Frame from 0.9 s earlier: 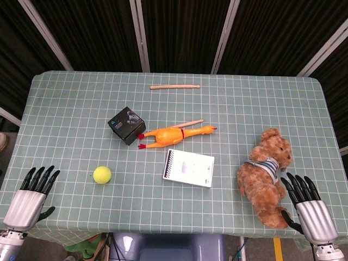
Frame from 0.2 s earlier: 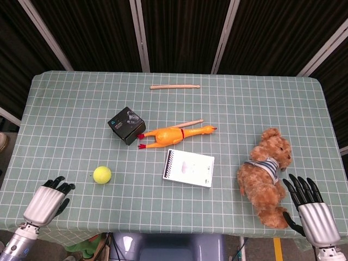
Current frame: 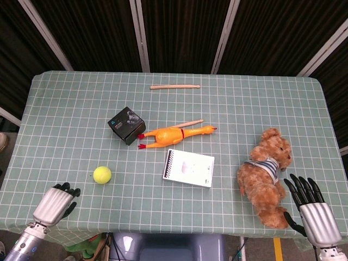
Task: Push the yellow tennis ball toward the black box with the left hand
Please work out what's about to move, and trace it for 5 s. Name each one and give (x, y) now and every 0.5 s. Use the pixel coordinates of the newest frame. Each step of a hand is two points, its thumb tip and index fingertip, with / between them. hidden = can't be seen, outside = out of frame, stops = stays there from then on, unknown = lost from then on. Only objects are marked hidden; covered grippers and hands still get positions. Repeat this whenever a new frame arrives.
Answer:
yellow tennis ball: (102, 175) (102, 175) (102, 175) (103, 169) (103, 162) (103, 154) (105, 149) (107, 143) (111, 138) (114, 133) (116, 131)
left robot hand: (75, 203)/(79, 194) (91, 207)/(94, 200) (99, 203)/(102, 195) (100, 192)/(103, 184) (100, 184)/(103, 176) (96, 176)/(99, 168) (98, 170)/(100, 162) (99, 165)/(103, 156) (101, 159)/(106, 150) (103, 155)/(110, 144) (106, 152)/(113, 140)

